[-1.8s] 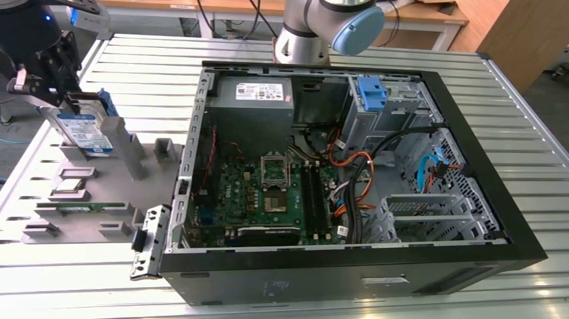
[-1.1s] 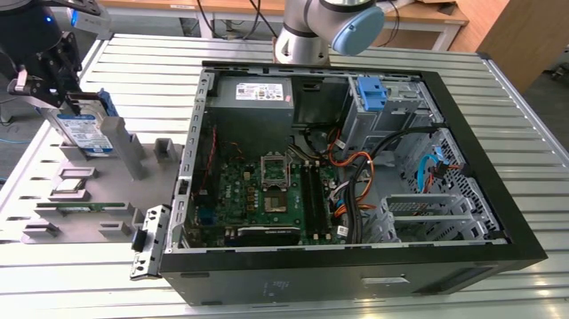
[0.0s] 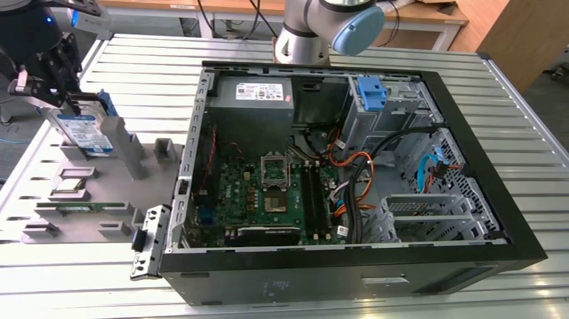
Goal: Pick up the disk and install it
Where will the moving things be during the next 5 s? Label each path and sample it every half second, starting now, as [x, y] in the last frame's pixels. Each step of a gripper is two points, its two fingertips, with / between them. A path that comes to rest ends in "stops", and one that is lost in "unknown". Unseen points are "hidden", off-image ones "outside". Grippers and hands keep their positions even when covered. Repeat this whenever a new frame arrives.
hard disk in blue caddy: [91, 126] [90, 125] [89, 123] [87, 121] [87, 120] [86, 119] [85, 118] stops
gripper: [80, 110]/[75, 122] [80, 109]/[74, 120] [78, 107]/[72, 119] [77, 105]/[71, 117] [77, 105]/[71, 116] [76, 104]/[70, 115] [75, 102]/[69, 113] [74, 100]/[68, 112] stops

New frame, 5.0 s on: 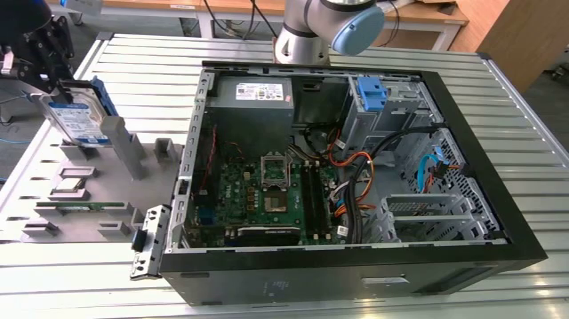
hard disk in blue caddy: [83, 115] [83, 115] [82, 115] [82, 113] [80, 112] [79, 110] [78, 108] [77, 108] [77, 107] [76, 106] [73, 102]
gripper: [72, 98]/[66, 109] [72, 98]/[66, 109] [72, 97]/[65, 109] [71, 96]/[65, 108] [70, 95]/[64, 106] [69, 93]/[62, 104] [68, 91]/[61, 102] [67, 90]/[61, 102] [67, 90]/[60, 102] [66, 89]/[59, 100] [64, 84]/[56, 96]

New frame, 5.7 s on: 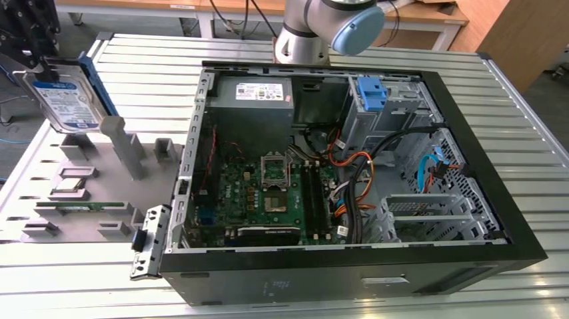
hard disk in blue caddy: [68, 97] [66, 92] [64, 88] [61, 84] [59, 80] [57, 76] [55, 74] [53, 71] [52, 69] stops
gripper: [59, 77]/[51, 89] [56, 72]/[48, 84] [53, 68]/[45, 80] [50, 63]/[42, 75] [47, 58]/[38, 70] [44, 54]/[35, 66] [42, 52]/[34, 63] [41, 49]/[32, 61] [38, 46]/[29, 57] stops

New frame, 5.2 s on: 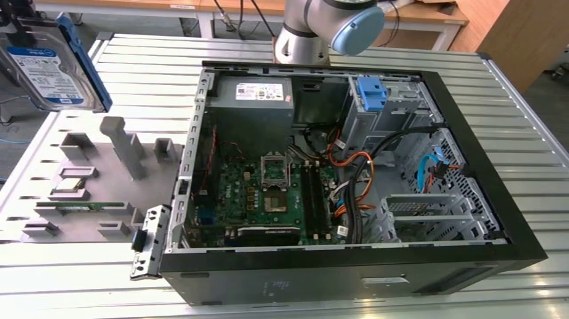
hard disk in blue caddy: [50, 66] [49, 65] [49, 64] [48, 63] [47, 62] [46, 60] [45, 58] [44, 56] [43, 54] stops
gripper: [37, 43]/[28, 55] [37, 43]/[28, 55] [36, 43]/[27, 54] [35, 41]/[26, 53] [34, 39]/[25, 51] [33, 37]/[23, 49] [31, 34]/[21, 46] [29, 32]/[20, 44] [28, 30]/[18, 42] stops

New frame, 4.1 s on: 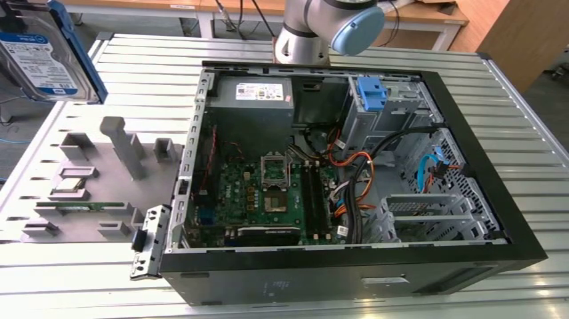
hard disk in blue caddy: [43, 54] [42, 53] [41, 51] [40, 50] [40, 49] [39, 48] [39, 48] [38, 46] [37, 45] stops
gripper: [28, 30]/[18, 41] [27, 29]/[17, 41] [26, 27]/[16, 39] [25, 26]/[15, 37] [24, 24]/[14, 36] [24, 23]/[13, 35] [23, 23]/[13, 34] [22, 22]/[12, 33] [21, 20]/[11, 31] stops

